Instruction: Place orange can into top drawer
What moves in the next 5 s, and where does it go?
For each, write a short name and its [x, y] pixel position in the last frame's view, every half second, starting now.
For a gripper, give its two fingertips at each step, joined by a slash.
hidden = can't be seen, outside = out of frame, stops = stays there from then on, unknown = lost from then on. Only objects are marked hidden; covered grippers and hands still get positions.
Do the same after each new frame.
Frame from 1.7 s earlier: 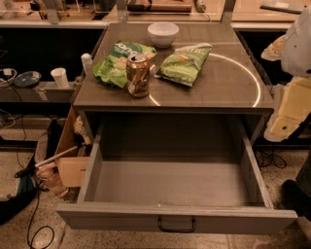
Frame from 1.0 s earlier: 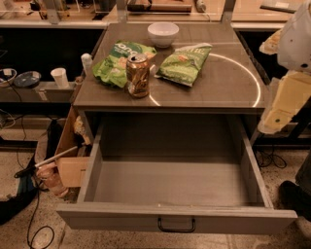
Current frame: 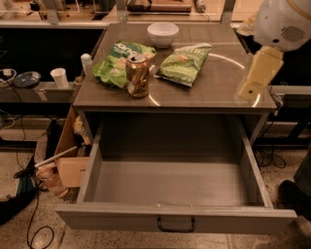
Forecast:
robot gripper with yellow fingers: [242, 100]/[239, 31] [227, 93]/[223, 28] [218, 89]/[215, 27] [213, 86]/[211, 26] [206, 81]/[207, 20] [200, 83]/[202, 26] [189, 86]/[192, 32] [176, 89]/[178, 37] [162, 91]/[162, 40] [156, 88]/[159, 40] [150, 85]/[156, 40]

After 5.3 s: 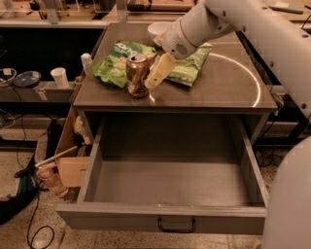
orange can: [138, 75] [138, 75] [138, 75] [138, 74] [138, 72] [137, 72] [136, 73] [138, 67] [141, 61] [144, 58] [149, 64]
robot gripper with yellow fingers: [149, 86]/[155, 40] [146, 86]/[150, 43] [141, 88]/[145, 46] [137, 80]/[137, 59] [137, 78]/[135, 64] [137, 78]/[134, 66] [136, 80]/[134, 67] [138, 75]/[136, 61] [142, 70]/[139, 55] [145, 68]/[141, 52] [153, 74]/[147, 56]

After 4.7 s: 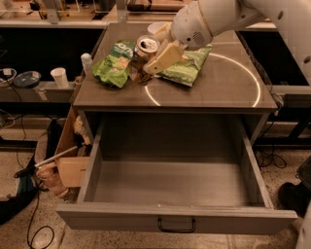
orange can: [144, 59] [152, 66] [164, 77] [174, 89] [176, 96] [174, 104] [172, 117] [171, 131] [171, 136] [170, 140] [170, 144]
robot gripper with yellow fingers: [147, 70]/[142, 53] [156, 77]/[150, 58] [167, 89]/[162, 69] [175, 100]/[172, 80] [176, 107]/[174, 88] [173, 115]/[172, 96] [170, 128]/[171, 110] [168, 142]/[169, 124] [168, 147]/[169, 130] [167, 151]/[169, 134] [167, 156]/[169, 138]

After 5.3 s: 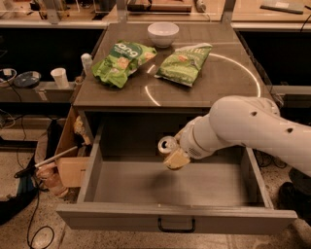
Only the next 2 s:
orange can: [171, 153] [173, 161] [174, 163] [188, 165] [225, 176]
robot gripper with yellow fingers: [167, 163]/[170, 146] [168, 171]/[172, 154] [169, 174]/[173, 157] [170, 175]/[177, 150] [169, 186]/[185, 138]

